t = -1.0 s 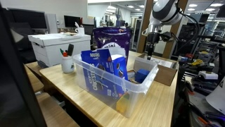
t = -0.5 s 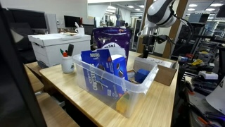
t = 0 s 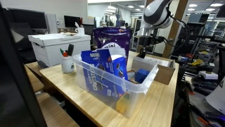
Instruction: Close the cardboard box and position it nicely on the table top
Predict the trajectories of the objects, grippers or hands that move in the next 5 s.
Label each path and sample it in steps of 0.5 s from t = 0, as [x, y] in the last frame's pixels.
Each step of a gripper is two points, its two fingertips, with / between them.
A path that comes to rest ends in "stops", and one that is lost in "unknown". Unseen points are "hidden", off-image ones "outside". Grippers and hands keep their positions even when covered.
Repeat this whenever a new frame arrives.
brown cardboard box: [155, 68] [150, 67] [146, 65] stops
gripper: [140, 65]/[140, 65] [135, 64]/[135, 64] [129, 62]/[129, 62] [130, 51]/[129, 52] [136, 41]/[133, 42] [144, 39]/[139, 42] [152, 43]/[147, 46] [154, 43]/[149, 44] stops

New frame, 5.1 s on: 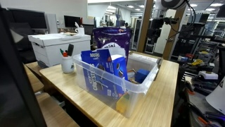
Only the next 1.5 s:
gripper: [155, 43]/[149, 44] [155, 43]/[149, 44] [151, 43]/[146, 45] [149, 44]/[144, 45]

